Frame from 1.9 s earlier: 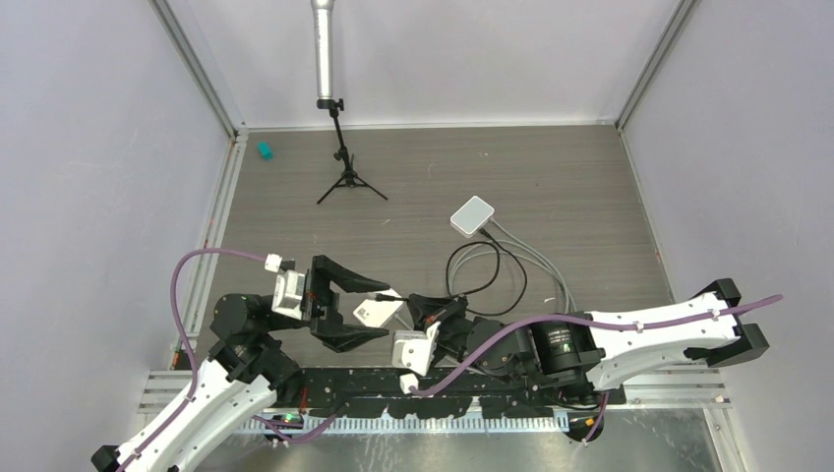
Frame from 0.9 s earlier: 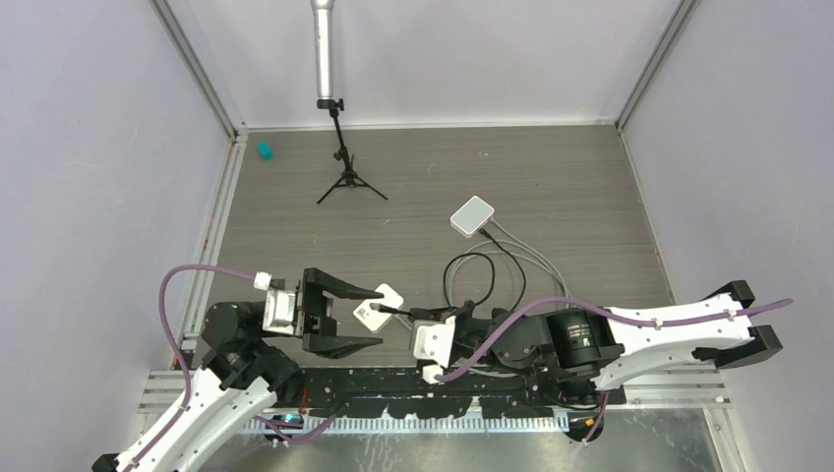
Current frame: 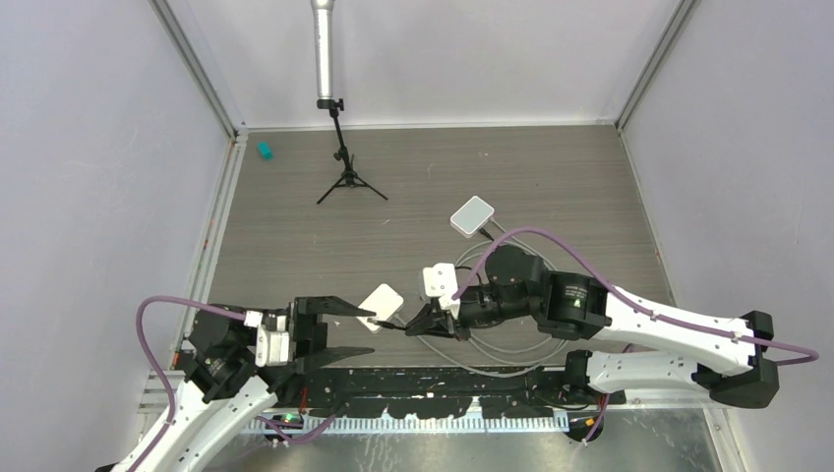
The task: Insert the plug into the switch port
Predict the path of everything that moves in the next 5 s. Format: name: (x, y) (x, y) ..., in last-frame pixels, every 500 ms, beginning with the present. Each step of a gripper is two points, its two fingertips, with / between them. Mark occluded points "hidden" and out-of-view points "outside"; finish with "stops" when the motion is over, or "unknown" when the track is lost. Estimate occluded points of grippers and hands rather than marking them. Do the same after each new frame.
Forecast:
robot's left gripper: (376, 314)/(374, 347) (377, 314)/(375, 347) (377, 321)/(376, 338) (379, 320)/(379, 322) (378, 271)/(379, 271) (374, 274)/(374, 274) (380, 274)/(380, 274) (380, 276)/(381, 275) (367, 271)/(384, 288) (360, 285)/(368, 337) (368, 292)/(371, 347)
robot's right gripper: (406, 328)/(406, 328) (403, 333)/(403, 333) (403, 338)/(403, 338) (408, 339)/(405, 322) (414, 300)/(421, 269) (387, 293)/(394, 266) (384, 295)/(390, 272) (388, 287)/(389, 283) (403, 283)/(403, 282) (394, 305)/(394, 305) (382, 315)/(382, 314)

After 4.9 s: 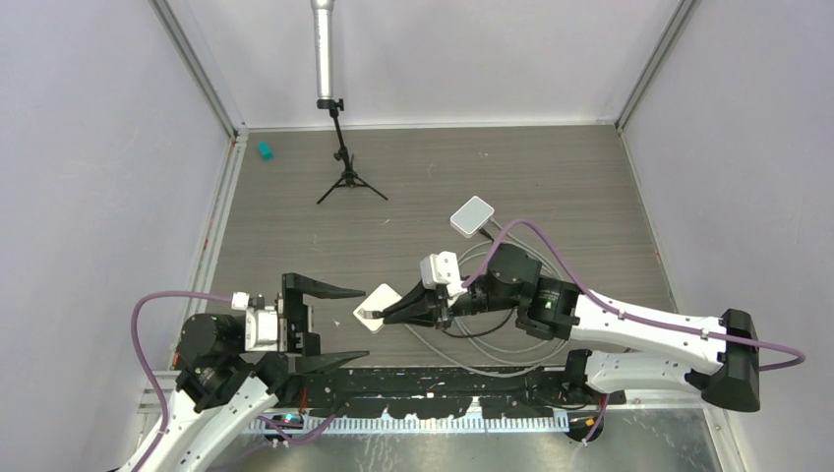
robot's left gripper: (366, 292)/(369, 348) (373, 290)/(376, 344) (366, 273)/(380, 309) (351, 288)/(382, 286) (344, 304)/(373, 299) (348, 303)/(374, 298) (356, 305)/(378, 303) (359, 307)/(377, 305) (362, 309)/(379, 308) stops
robot's right gripper: (383, 315)/(383, 314) (376, 307)/(376, 306) (396, 289)/(396, 288) (436, 288)/(436, 287) (402, 344)/(402, 344) (397, 342)/(397, 342) (399, 332)/(400, 332) stops

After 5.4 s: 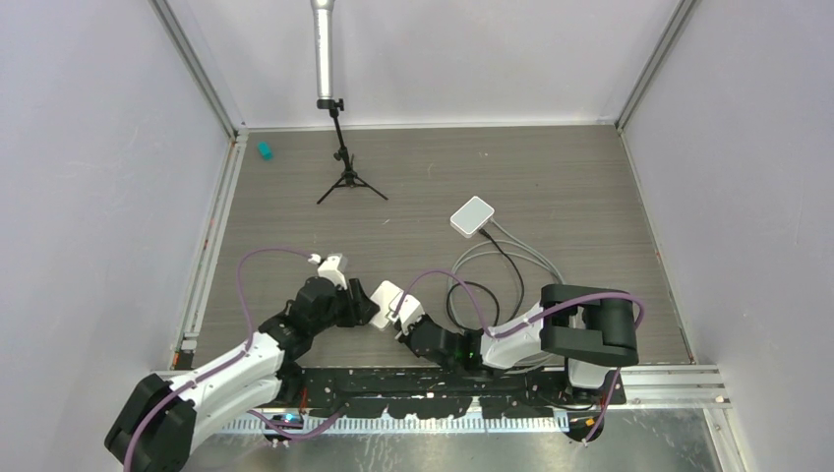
white network switch: (384, 305) (383, 303) (383, 297) (382, 308) (380, 321) (379, 329) (380, 329) (384, 329) (388, 330) stops
robot's left gripper: (366, 308)/(379, 308) (365, 307)/(379, 307) (367, 303)/(381, 303) (363, 315)/(389, 319) (364, 320)/(397, 327) (365, 319)/(397, 326) (371, 318)/(397, 324) (374, 317)/(403, 326) (379, 317)/(404, 325) stops
robot's right gripper: (401, 323)/(402, 323) (399, 320)/(399, 319) (400, 312)/(401, 312) (401, 323)/(401, 322) (402, 337)/(402, 336) (404, 340)/(404, 340) (406, 341)/(406, 340) (408, 340)/(408, 340) (413, 340)/(414, 340) (418, 340)/(418, 339) (418, 335)/(419, 334)

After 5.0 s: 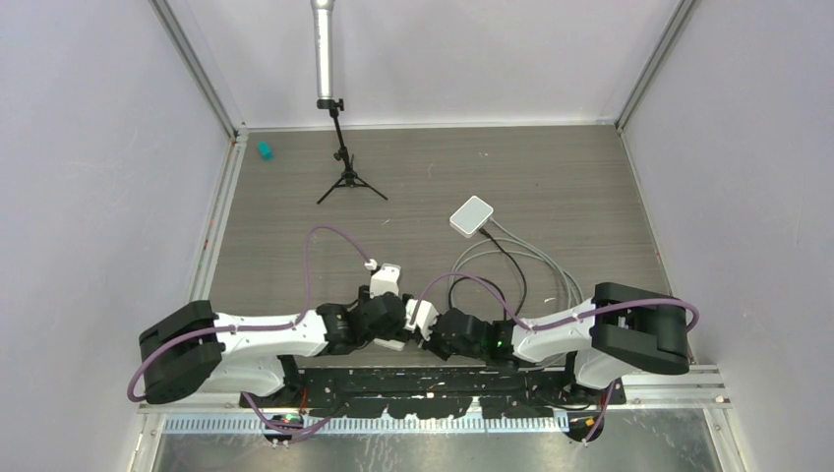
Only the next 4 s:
white network switch: (394, 329) (397, 326) (391, 318) (388, 278) (385, 265) stops
black cable with plug: (478, 299) (478, 297) (476, 294) (475, 276) (473, 270) stops
grey-topped white box: (472, 216) (472, 216) (472, 216) (471, 212) (471, 207) (471, 202) stops
coiled grey cable: (508, 305) (508, 304) (506, 302) (502, 288) (499, 281) stops
robot's left gripper: (385, 319)/(411, 325) (385, 317)/(411, 322) (384, 312)/(408, 318) (377, 268)/(402, 271) (368, 248)/(395, 249) (359, 245)/(393, 244) (336, 271)/(371, 268) (324, 279)/(360, 274) (320, 279)/(356, 274)
robot's right gripper: (418, 335)/(419, 334) (418, 337)/(419, 332) (421, 328)/(430, 306) (444, 282)/(469, 272) (468, 275)/(498, 273) (468, 282)/(500, 281) (466, 282)/(496, 282) (521, 247)/(550, 257) (535, 255)/(566, 264)

